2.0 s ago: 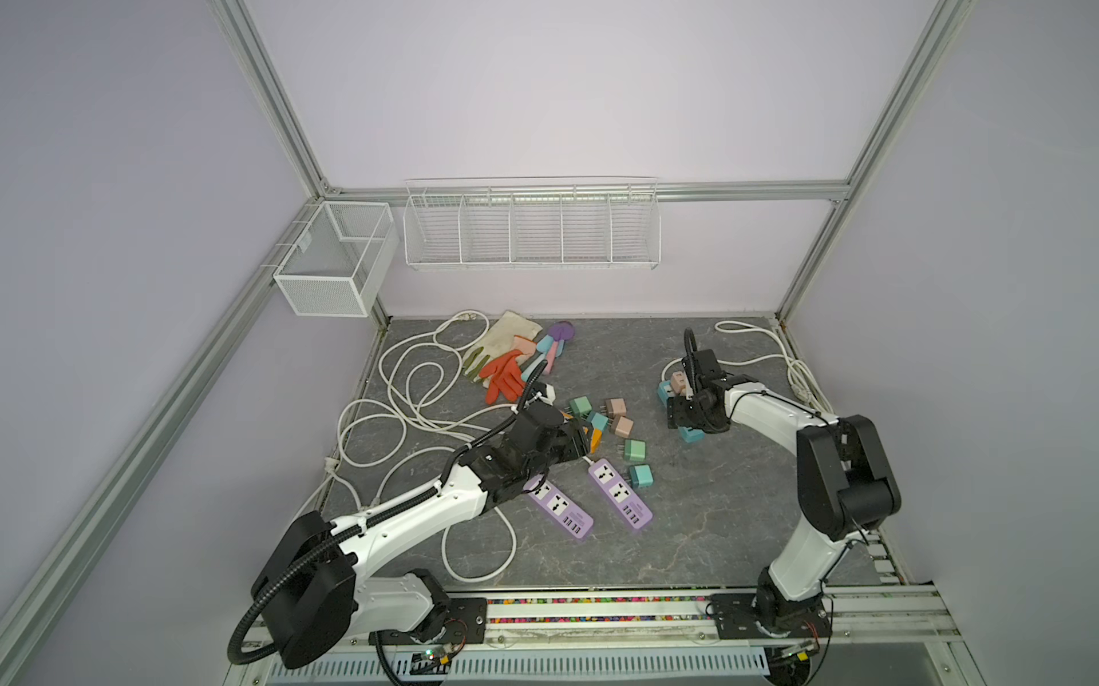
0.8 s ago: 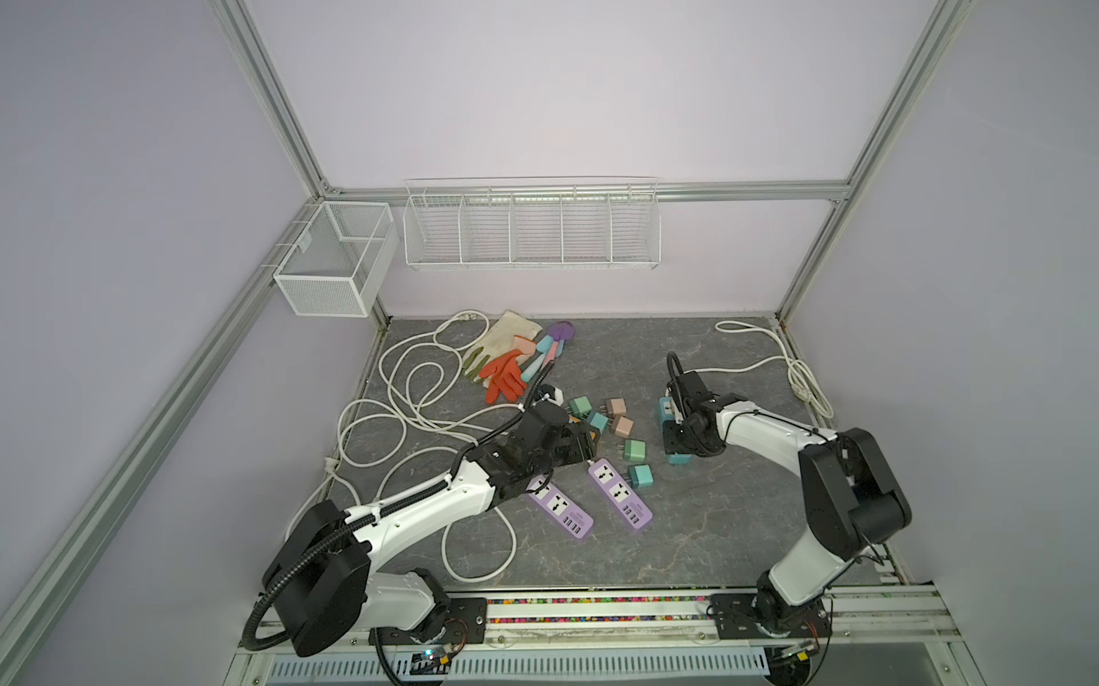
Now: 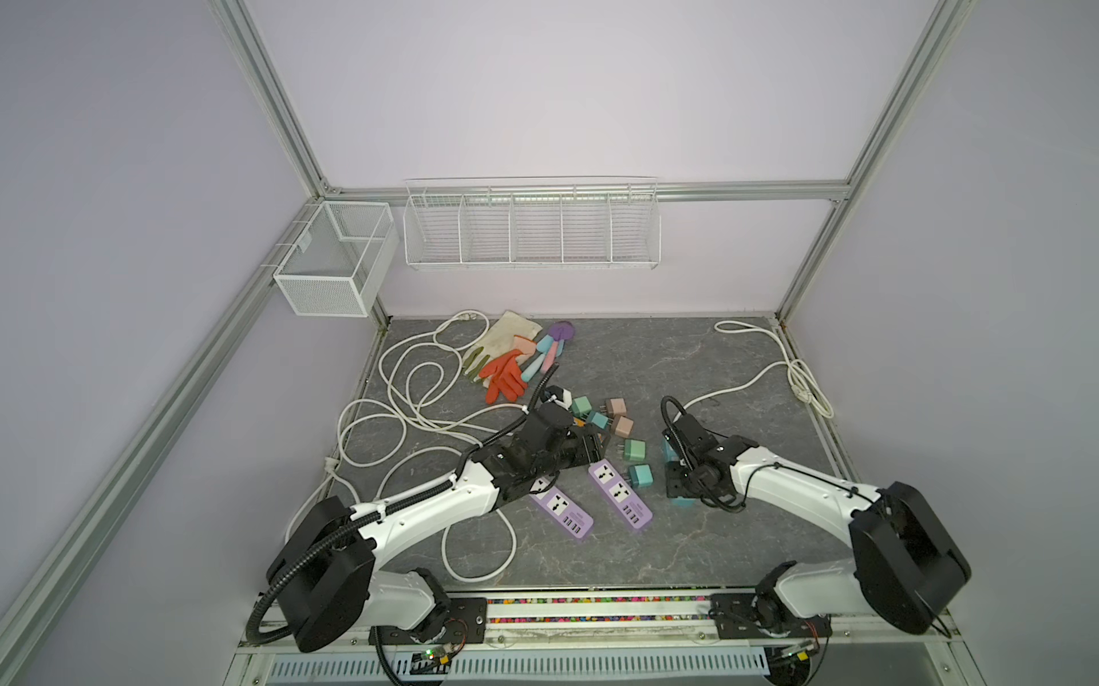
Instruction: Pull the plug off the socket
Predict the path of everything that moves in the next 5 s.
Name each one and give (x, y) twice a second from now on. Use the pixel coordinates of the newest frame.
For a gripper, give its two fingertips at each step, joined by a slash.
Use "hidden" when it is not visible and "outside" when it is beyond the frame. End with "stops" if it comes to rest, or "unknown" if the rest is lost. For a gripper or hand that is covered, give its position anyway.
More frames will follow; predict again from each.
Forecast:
pink cube plug: hidden hidden (685, 451) hidden hidden hidden hidden hidden hidden (692, 466) (675, 489)
left gripper: (599, 458)/(601, 437) (635, 463)/(635, 442) (665, 463)/(665, 444) (670, 464)/(670, 447) (674, 466)/(674, 449) (675, 466)/(675, 449) (675, 466)/(675, 449) (675, 466)/(675, 449) (671, 466)/(673, 448) (665, 458)/(666, 439) (647, 466)/(649, 448)
right gripper: (668, 490)/(690, 487) (670, 468)/(670, 448) (682, 461)/(682, 439) (680, 461)/(680, 440) (677, 460)/(679, 443) (676, 460)/(678, 444) (675, 460)/(677, 444) (677, 460)/(678, 444) (694, 451)/(695, 434) (689, 472)/(694, 458) (670, 490)/(678, 478)

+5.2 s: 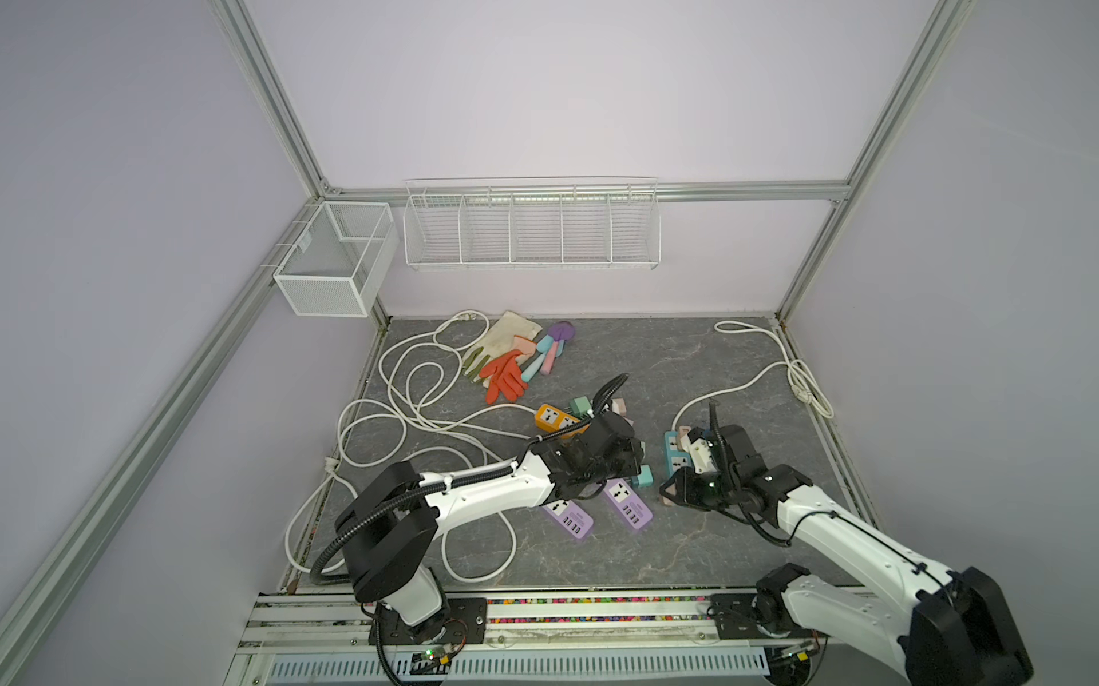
left gripper: (640, 470)/(642, 451) (635, 470)/(639, 451) (637, 470)/(640, 451) (651, 465)/(653, 446) (665, 463)/(666, 445) (675, 463)/(675, 446) stops
right gripper: (663, 497)/(671, 485) (654, 499)/(663, 489) (651, 499)/(661, 489) (658, 499)/(677, 501) (671, 482)/(682, 476) (690, 464)/(692, 444) (691, 450)/(694, 431) (684, 441)/(687, 424) stops

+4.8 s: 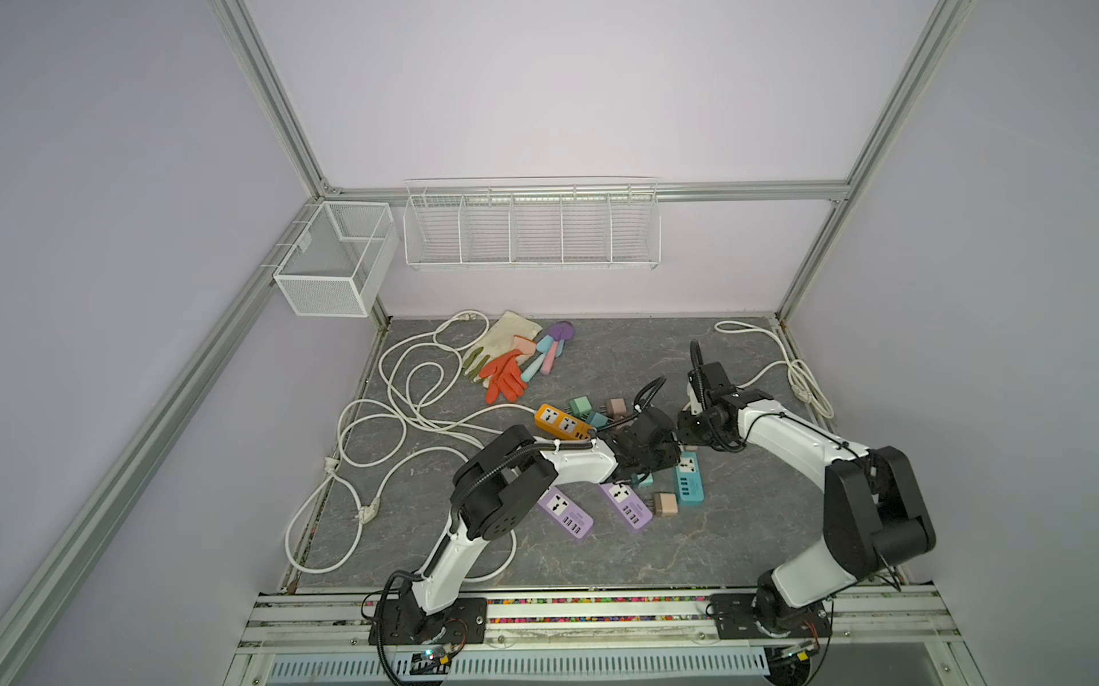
pink cube plug: hidden hidden hidden hidden (721, 454) (720, 474) stops
left gripper: (680, 463)/(680, 448) (680, 463)/(680, 448) (679, 463)/(680, 445) (677, 461)/(680, 438) (675, 455)/(678, 429) (670, 458)/(672, 432) (668, 458)/(670, 432) (662, 457)/(664, 432) (621, 440)/(624, 419) (500, 432)/(514, 421) (449, 427)/(467, 421)
right gripper: (680, 437)/(683, 422) (677, 435)/(680, 420) (684, 432)/(687, 416) (704, 434)/(705, 419) (720, 456)/(720, 441) (721, 475)/(718, 462) (721, 483)/(716, 468) (729, 484)/(716, 465) (735, 460)/(728, 444) (740, 453)/(740, 434) (730, 444)/(733, 424)

